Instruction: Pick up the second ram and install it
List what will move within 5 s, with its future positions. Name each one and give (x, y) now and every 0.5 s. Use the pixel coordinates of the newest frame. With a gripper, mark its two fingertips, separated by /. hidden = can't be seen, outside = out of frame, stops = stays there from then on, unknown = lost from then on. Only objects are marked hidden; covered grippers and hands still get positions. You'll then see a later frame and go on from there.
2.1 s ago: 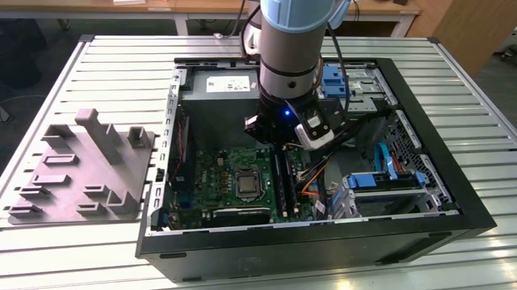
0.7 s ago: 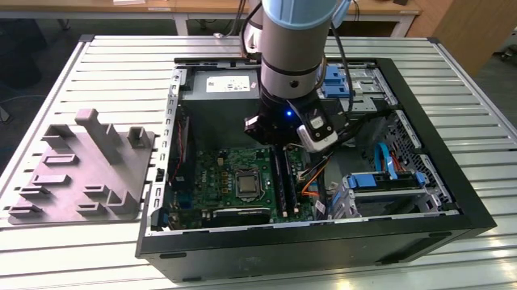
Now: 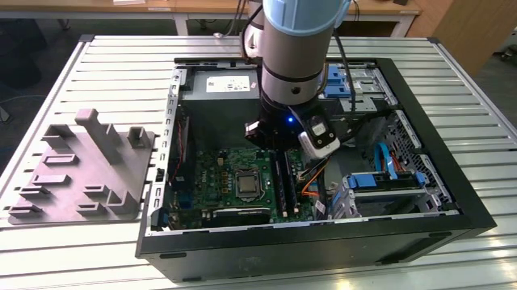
gripper: (281, 161)/(281, 161) (282, 167)/(282, 167) (283, 172)/(283, 172) (284, 177)/(284, 177) (285, 182)/(284, 182) (285, 186)/(285, 186) (286, 188)/(286, 188) (286, 190)/(286, 190) stops

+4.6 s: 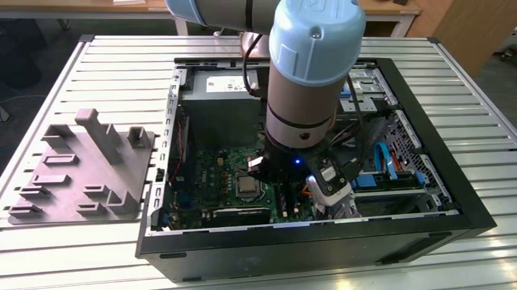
gripper: (286, 192)/(285, 192) (285, 193)/(285, 193) (285, 193)/(285, 193) (285, 193)/(285, 193) (285, 193)/(285, 193) (286, 189)/(286, 189) (287, 186)/(287, 186) (287, 186)/(287, 186) (287, 184)/(286, 184) (285, 179)/(285, 179) (285, 176)/(284, 176)

